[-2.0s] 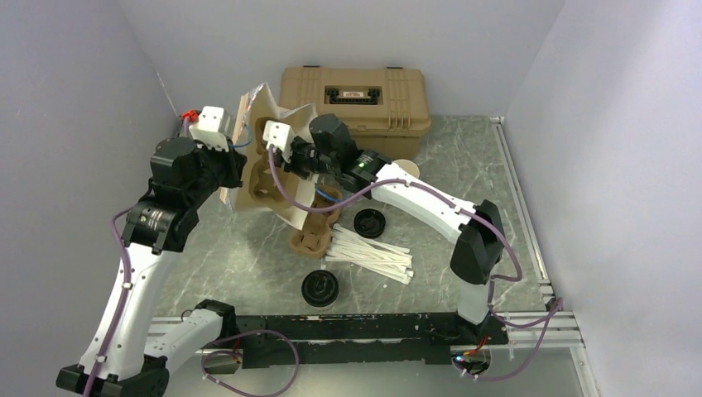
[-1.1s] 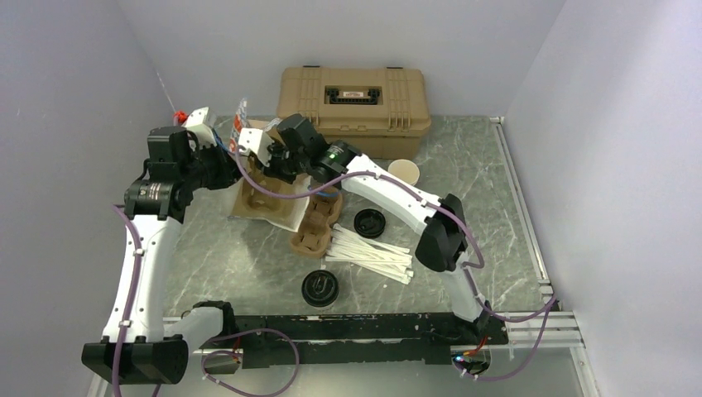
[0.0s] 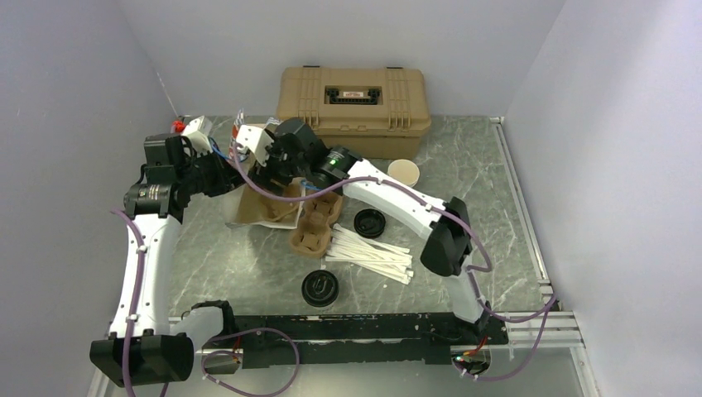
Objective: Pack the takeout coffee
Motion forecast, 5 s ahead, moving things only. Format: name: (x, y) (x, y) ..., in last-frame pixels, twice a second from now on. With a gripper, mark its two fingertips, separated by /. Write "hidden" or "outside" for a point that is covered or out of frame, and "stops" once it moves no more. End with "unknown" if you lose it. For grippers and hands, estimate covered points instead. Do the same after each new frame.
checkered paper bag with blue handles: (263, 180) (259, 183) (257, 180) (248, 170) (249, 194) (250, 208) (246, 188) (250, 188) (254, 183) (256, 174) (257, 172)
brown pulp cup carrier: (269, 193) (265, 192) (263, 192) (247, 203) hidden hidden (242, 206) (250, 206) (255, 200) (257, 189) (253, 183)
robot's left gripper: (246, 179)/(246, 179) (244, 185)/(244, 185) (237, 177)/(237, 177) (216, 159)/(216, 159) (221, 171)/(221, 171) (233, 203)/(233, 203) (224, 176)/(224, 176) (230, 186)/(230, 186) (225, 172)/(225, 172) (225, 162)/(225, 162) (228, 161)/(228, 161)
robot's right gripper: (260, 184)/(268, 159) (272, 176)/(282, 144) (317, 187)/(330, 149) (326, 205)/(339, 172) (336, 217)/(348, 185) (337, 218)/(349, 186) (333, 219)/(345, 188) (331, 221)/(343, 191) (326, 216)/(338, 188) (327, 225)/(338, 195) (347, 236)/(360, 208)

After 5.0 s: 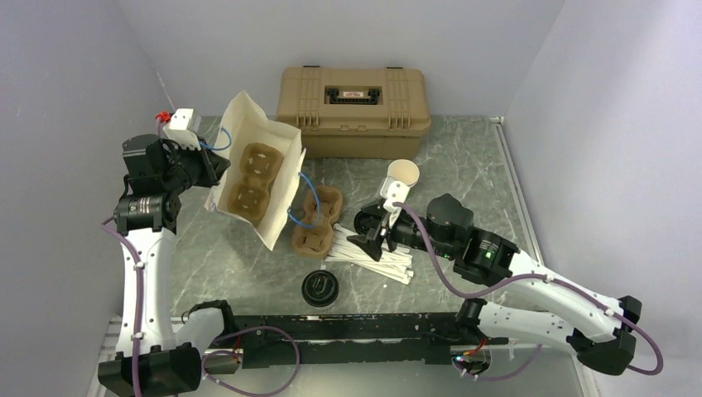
white coffee cup with black lid: (320, 288) (320, 288) (320, 288) (320, 288) (320, 288) (320, 288) (320, 288) (320, 288) (321, 288) (322, 284) (313, 265)
robot's left gripper: (228, 161)/(228, 161) (228, 164)/(228, 164) (217, 169)/(217, 169) (215, 169)/(215, 169) (216, 170)/(216, 170) (216, 172)/(216, 172) stops
robot's right gripper: (347, 236)/(361, 209) (349, 248)/(363, 218) (325, 275)/(339, 243) (313, 287)/(331, 256) (310, 304)/(326, 272) (311, 300)/(328, 268) (312, 298)/(328, 268) (314, 300)/(329, 273) (315, 297)/(328, 273) (325, 296)/(333, 267) (329, 274)/(331, 234)

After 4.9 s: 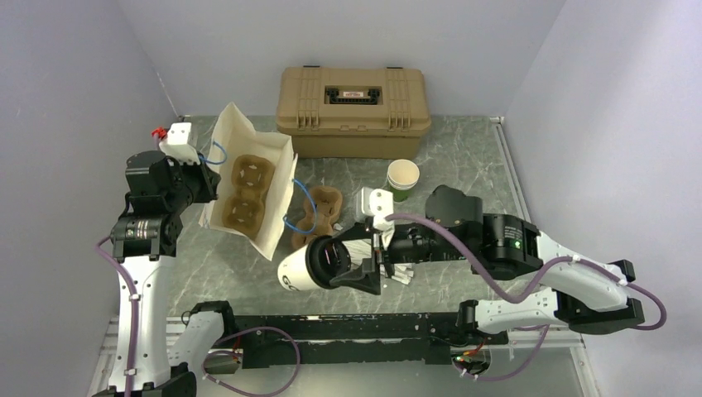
checkered paper bag with blue handles: (250, 183) (251, 187) (251, 192) (253, 194) (256, 194) (259, 196) (260, 199) (261, 200) (263, 201) (264, 204) (263, 211)
brown pulp cup carrier: (248, 195) (249, 201) (250, 207) (254, 209) (257, 211) (261, 213) (263, 215) (261, 217) (258, 218) (262, 221) (266, 227)
robot's left gripper: (219, 175)/(219, 175) (220, 183)/(220, 183) (223, 185)/(223, 185) (223, 186)/(223, 186) (225, 186)/(225, 186) (230, 188)/(230, 188) (230, 192)/(230, 192) (228, 194)/(228, 194) (228, 194)/(228, 194) (232, 203)/(232, 203) (237, 209)/(237, 209)
robot's right gripper: (331, 278)/(333, 239) (287, 234)/(297, 195) (253, 202)/(266, 169) (256, 191)/(269, 163) (256, 196)/(268, 169) (257, 198)/(269, 173) (259, 198)/(272, 173) (263, 191)/(277, 166) (263, 194)/(276, 170) (261, 200)/(273, 176) (268, 211)/(278, 187)

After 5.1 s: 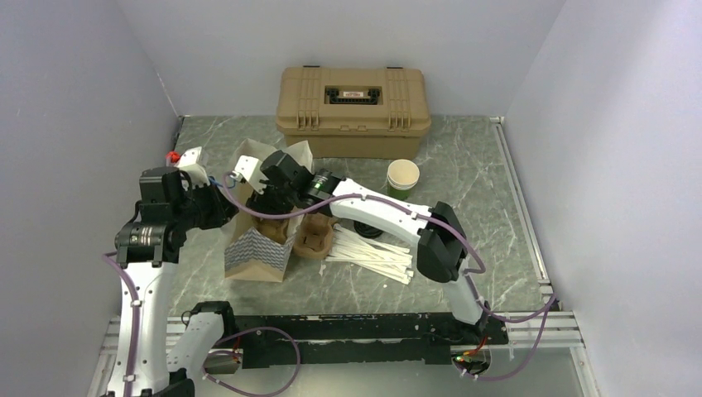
checkered paper bag with blue handles: (263, 213) (261, 213) (261, 213) (261, 213) (261, 213) (261, 213) (261, 213) (260, 211) (259, 205) (257, 196) (256, 190)
brown pulp cup carrier: (267, 228) (261, 229) (261, 229) (261, 229) (261, 229) (261, 229) (261, 229) (262, 227) (260, 218) (254, 203) (248, 199)
white coffee cup with black lid: hidden hidden hidden hidden hidden hidden hidden (270, 212) (269, 203) (264, 188) (261, 185)
robot's left gripper: (236, 208)/(236, 208) (235, 203)/(235, 203) (234, 206)/(234, 206) (235, 207)/(235, 207) (235, 207)/(235, 207) (235, 207)/(235, 207) (235, 207)/(235, 207) (236, 206)/(236, 206) (233, 199)/(233, 199) (229, 182)/(229, 182) (228, 181)/(228, 181)
robot's right gripper: (269, 211)/(279, 188) (266, 212)/(275, 190) (264, 212)/(273, 190) (261, 210)/(271, 189) (261, 210)/(274, 186) (263, 212)/(279, 185) (263, 200)/(281, 172) (266, 189)/(287, 161) (295, 174)/(322, 143) (327, 182)/(357, 156) (355, 204)/(384, 180)

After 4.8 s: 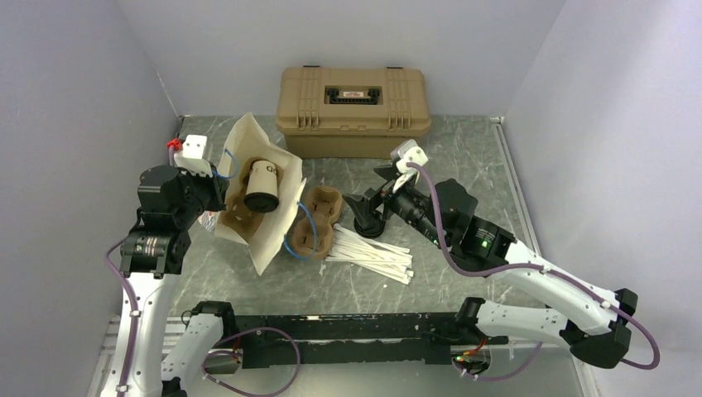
white coffee cup with black lid: (262, 186) (260, 184) (260, 184) (260, 186) (261, 194) (262, 197) (262, 197) (262, 197) (263, 199) stops
robot's right gripper: (344, 193)/(374, 168) (355, 208)/(384, 183) (309, 197)/(332, 164) (260, 211)/(275, 181) (265, 221)/(279, 191) (266, 214)/(277, 190) (264, 209)/(272, 192) (268, 208)/(271, 199) (273, 206)/(273, 206) (272, 195)/(272, 195) (267, 206)/(275, 189)

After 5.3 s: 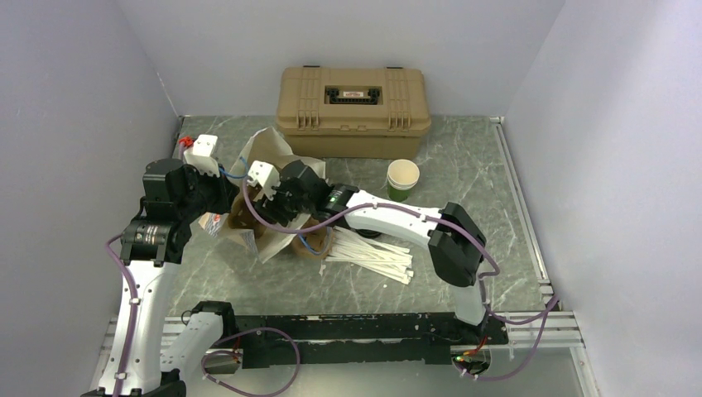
white coffee cup with black lid: (265, 205) (265, 205) (260, 215) (260, 216) (259, 220) (259, 222) (258, 223) (255, 223) (260, 207) (266, 181) (275, 167)
robot's right gripper: (267, 214)/(275, 198) (268, 208)/(270, 204) (270, 206)/(270, 205) (268, 200)/(276, 186) (264, 206)/(281, 182) (260, 212)/(281, 192) (262, 219)/(277, 205) (272, 217)/(273, 216) (275, 215)/(275, 215) (280, 190)/(280, 190) (299, 180)/(299, 180)

